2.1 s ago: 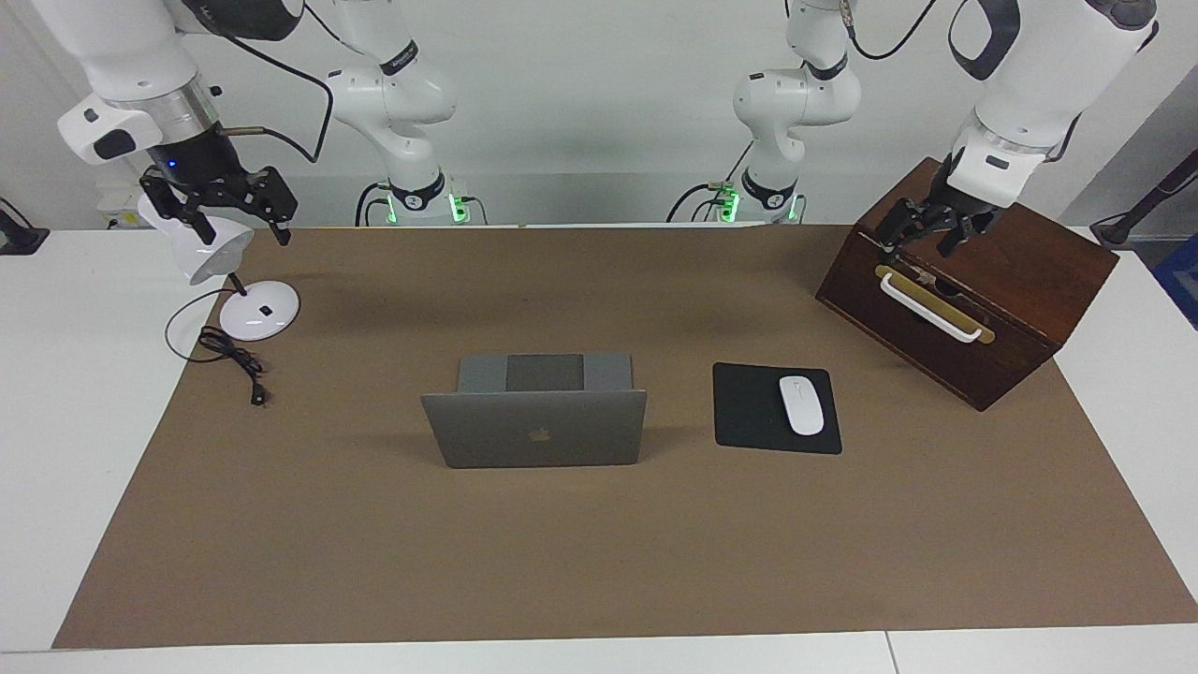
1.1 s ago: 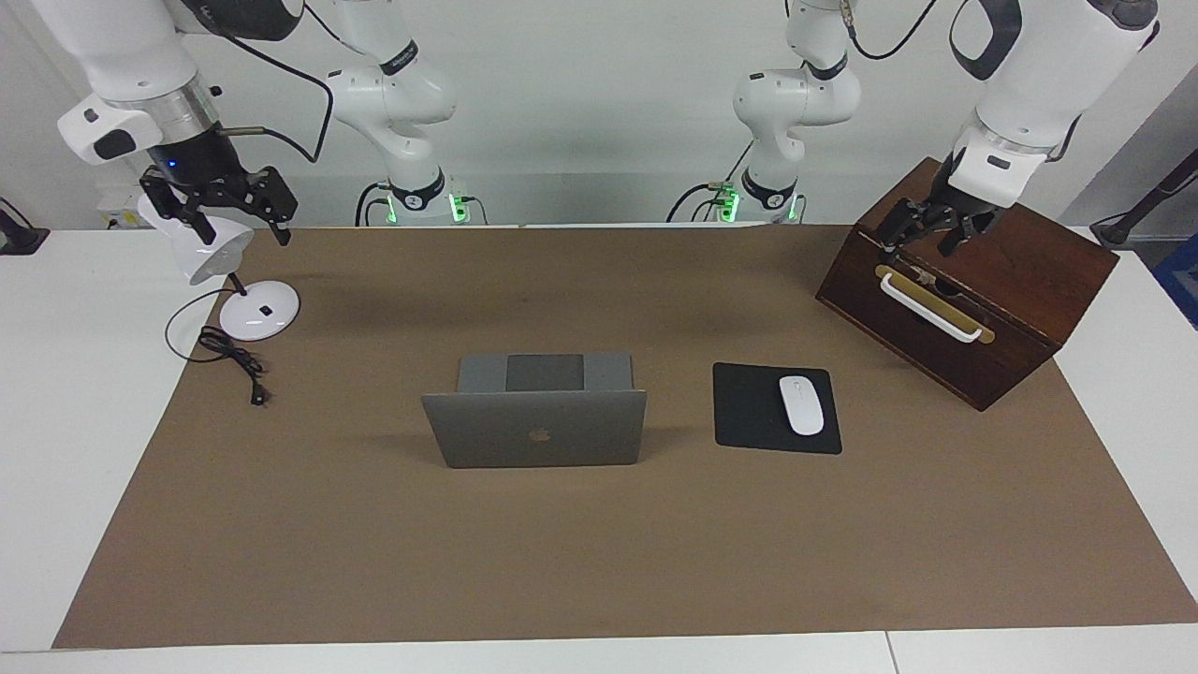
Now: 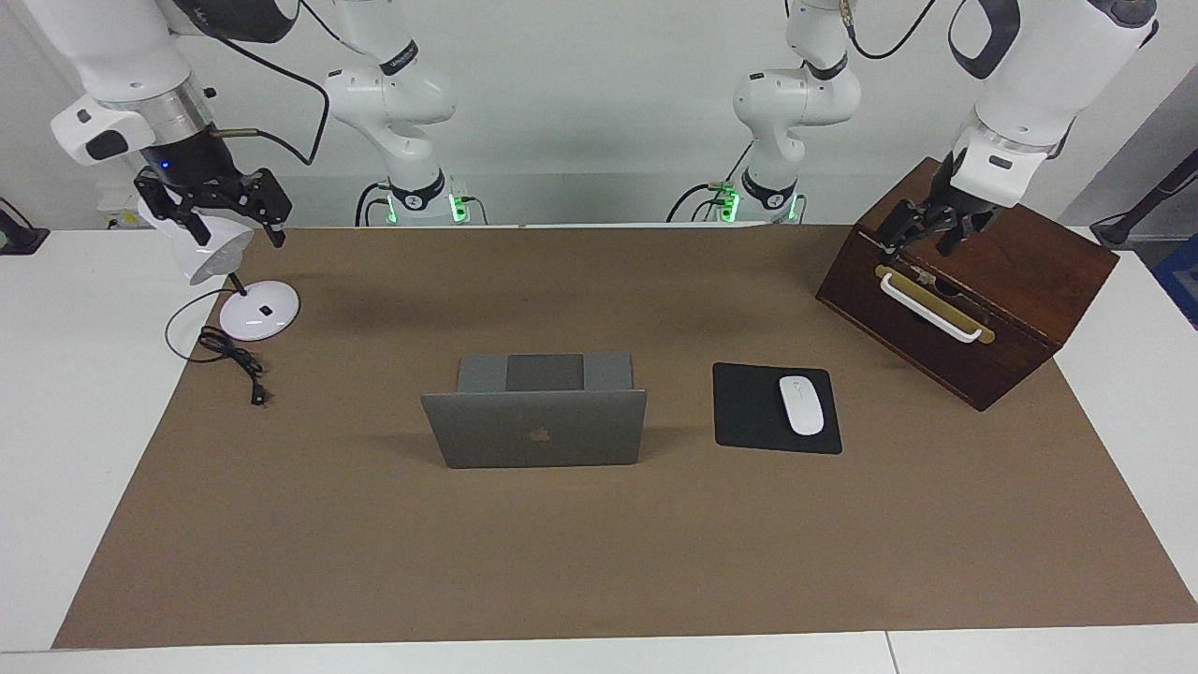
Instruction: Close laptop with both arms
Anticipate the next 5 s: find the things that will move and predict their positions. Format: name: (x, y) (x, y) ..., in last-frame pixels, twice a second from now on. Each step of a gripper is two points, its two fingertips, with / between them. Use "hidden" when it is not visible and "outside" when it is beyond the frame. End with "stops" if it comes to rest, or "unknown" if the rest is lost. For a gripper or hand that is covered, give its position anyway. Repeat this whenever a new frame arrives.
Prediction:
robot's left gripper: (889, 260)/(942, 250) (900, 264)/(923, 260) (916, 271)/(916, 271) (881, 287)/(881, 287) (788, 299)/(788, 299) (740, 286)/(741, 286) (696, 285)/(696, 285) (663, 313)/(663, 313) (645, 335)/(645, 335) (632, 348)/(632, 349) (621, 364)/(621, 365)
robot's right gripper: (207, 241)/(277, 243) (205, 244)/(274, 246) (203, 252)/(271, 254) (231, 263)/(246, 263) (220, 306)/(221, 306) (297, 375)/(298, 375) (446, 373)/(447, 373) (502, 401)/(503, 401) (529, 416)/(530, 416) (542, 419)/(543, 419) (542, 420)/(543, 420)

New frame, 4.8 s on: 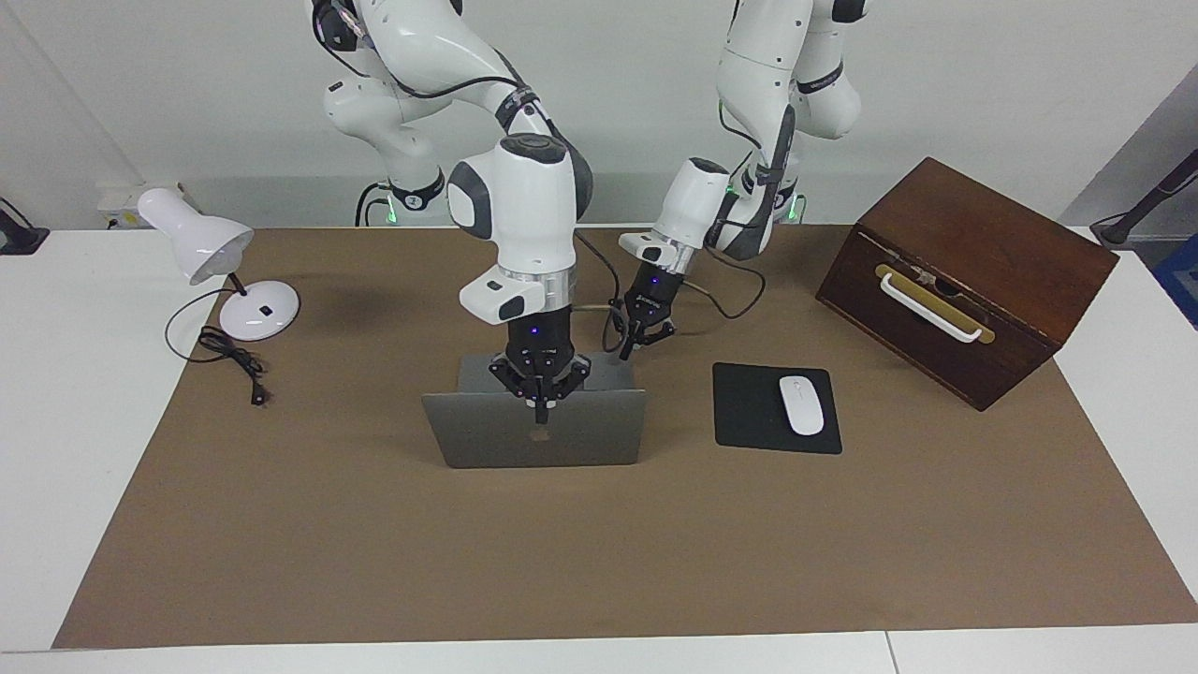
robot's right gripper: (540, 421)/(541, 421) (540, 417)/(540, 417) (529, 406)/(529, 406) (509, 404)/(510, 404) (507, 402)/(508, 402) (507, 412)/(508, 412) stops

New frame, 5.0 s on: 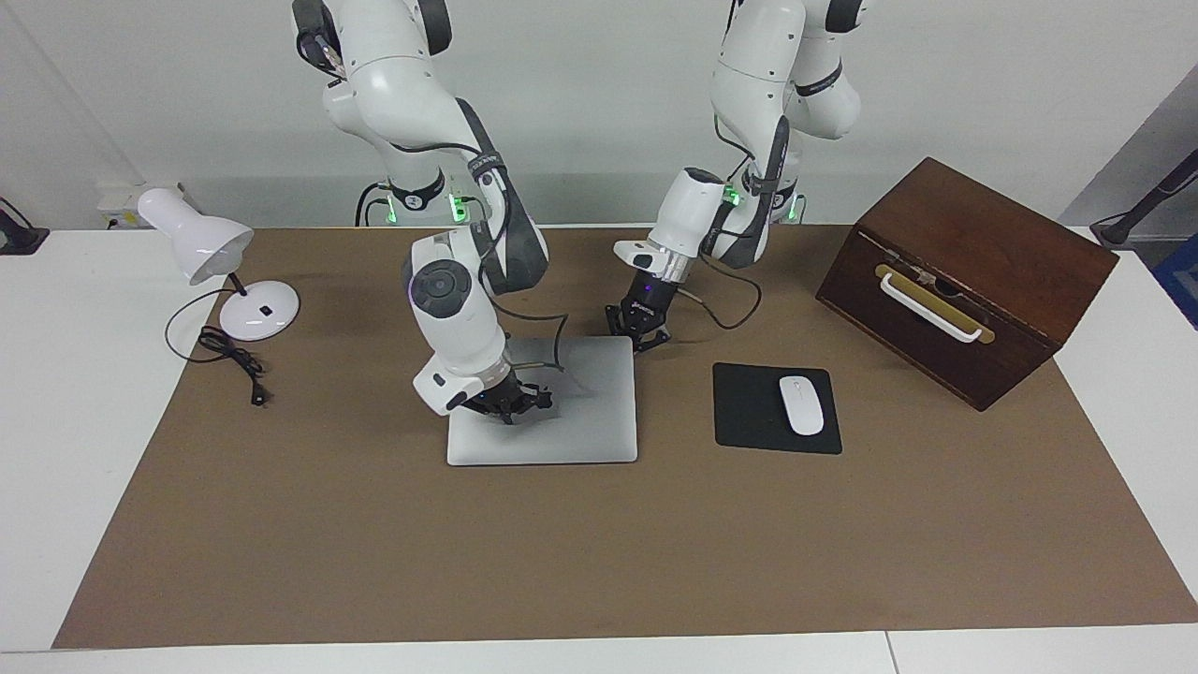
robot's left gripper: (619, 366)/(619, 366) (619, 366)/(619, 366) (619, 366)/(619, 366) (619, 366)/(619, 366) (619, 366)/(620, 367) (619, 367)/(619, 367) (619, 363)/(619, 363) (622, 351)/(622, 351) (635, 321)/(635, 322) (677, 301)/(677, 301) (760, 287)/(761, 287)
robot's right gripper: (508, 420)/(509, 420) (500, 413)/(500, 413) (431, 371)/(431, 371) (317, 292)/(318, 292) (250, 241)/(293, 243) (210, 207)/(279, 211) (209, 209)/(277, 214) (210, 211)/(278, 216) (213, 216)/(280, 221) stops

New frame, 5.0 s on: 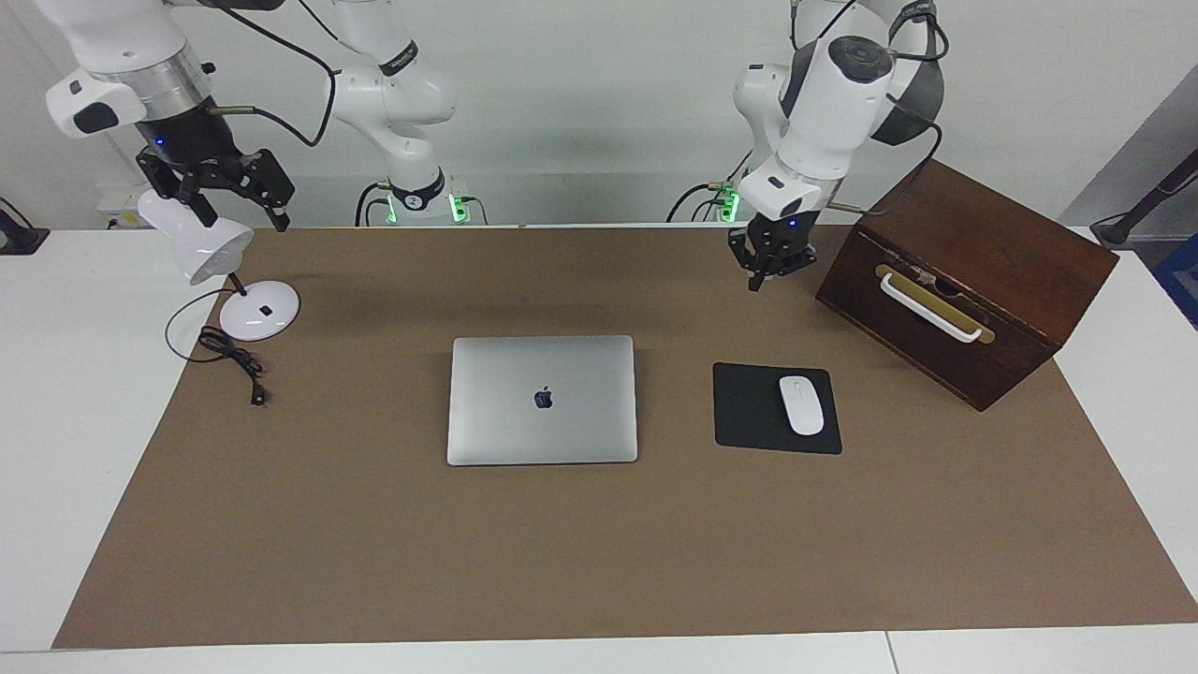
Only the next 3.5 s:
robot's left gripper: (754, 287)/(754, 287) (829, 278)/(858, 279) (878, 270)/(935, 266) (904, 259)/(963, 254) (898, 271)/(957, 265) (905, 262)/(963, 256) (904, 248)/(962, 241) (902, 244)/(959, 238)

